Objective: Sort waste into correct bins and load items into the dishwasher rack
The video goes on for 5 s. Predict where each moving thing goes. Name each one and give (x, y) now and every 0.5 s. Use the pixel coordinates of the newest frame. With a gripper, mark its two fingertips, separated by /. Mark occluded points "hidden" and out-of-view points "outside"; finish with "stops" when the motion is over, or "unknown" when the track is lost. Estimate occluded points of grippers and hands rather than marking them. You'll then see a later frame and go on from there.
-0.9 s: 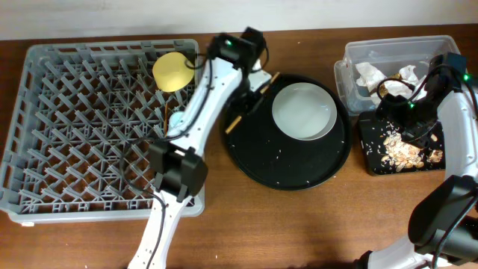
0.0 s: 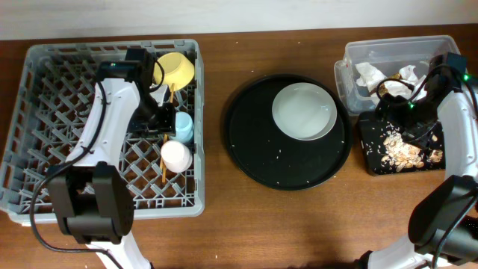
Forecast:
pale grey plate: (304, 111) (304, 111) (302, 131) (188, 106) (124, 95) (136, 103) stops
robot's left gripper: (156, 136)/(175, 135) (270, 104)/(286, 110) (275, 121)/(275, 121) (127, 44)/(127, 44) (105, 86)/(105, 86) (106, 63)/(151, 69) (156, 63)/(199, 66) (157, 63)/(200, 67) (157, 64)/(200, 67) (132, 107)/(175, 117) (122, 168)/(163, 172)
robot's right gripper: (371, 120)/(402, 139) (371, 120)/(401, 139) (370, 120)/(401, 140) (370, 120)/(401, 140) (371, 119)/(402, 138) (369, 121)/(398, 137) (334, 111)/(381, 104) (321, 167)/(359, 156) stops

